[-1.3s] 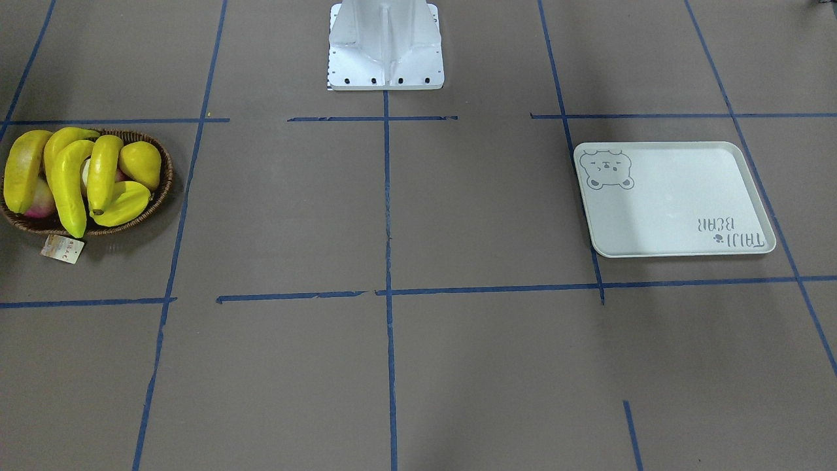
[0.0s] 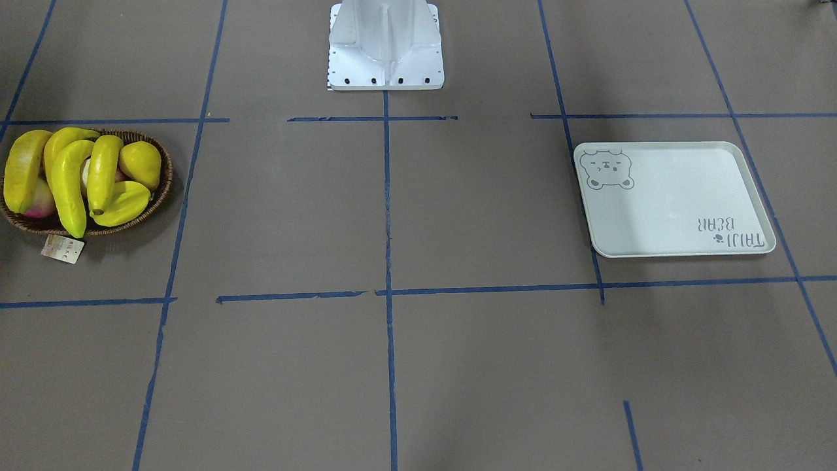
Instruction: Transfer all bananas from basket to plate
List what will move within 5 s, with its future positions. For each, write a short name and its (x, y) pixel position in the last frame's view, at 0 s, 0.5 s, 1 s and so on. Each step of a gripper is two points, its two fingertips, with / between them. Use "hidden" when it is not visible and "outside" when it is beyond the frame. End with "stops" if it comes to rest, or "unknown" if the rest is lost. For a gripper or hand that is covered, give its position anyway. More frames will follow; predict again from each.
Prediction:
robot's right gripper: outside outside outside outside outside outside outside (24, 129)/outside (35, 136)/outside (38, 139)/outside (43, 138)/outside

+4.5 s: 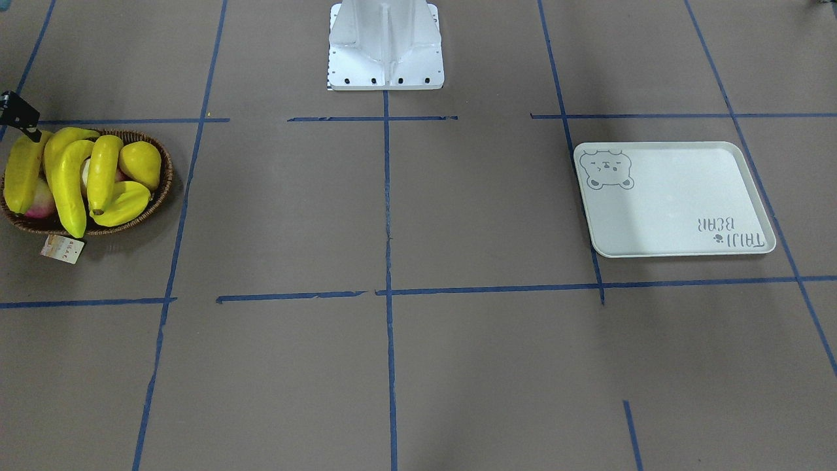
yellow banana: (24, 166) (24, 166) (26, 168) (29, 172) (32, 175) (26, 177) (22, 172) (22, 156) (22, 140) (58, 133) (180, 148)
robot's right gripper: (38, 139)/outside (43, 138)/outside (49, 139)/(5, 141) (48, 141)/(10, 143) (45, 143)/(16, 144) (44, 145)/(20, 147) (36, 144)/(15, 145) (23, 130)/(3, 132) (29, 100)/(9, 104) (63, 102)/(43, 108) (187, 119)/(166, 127)

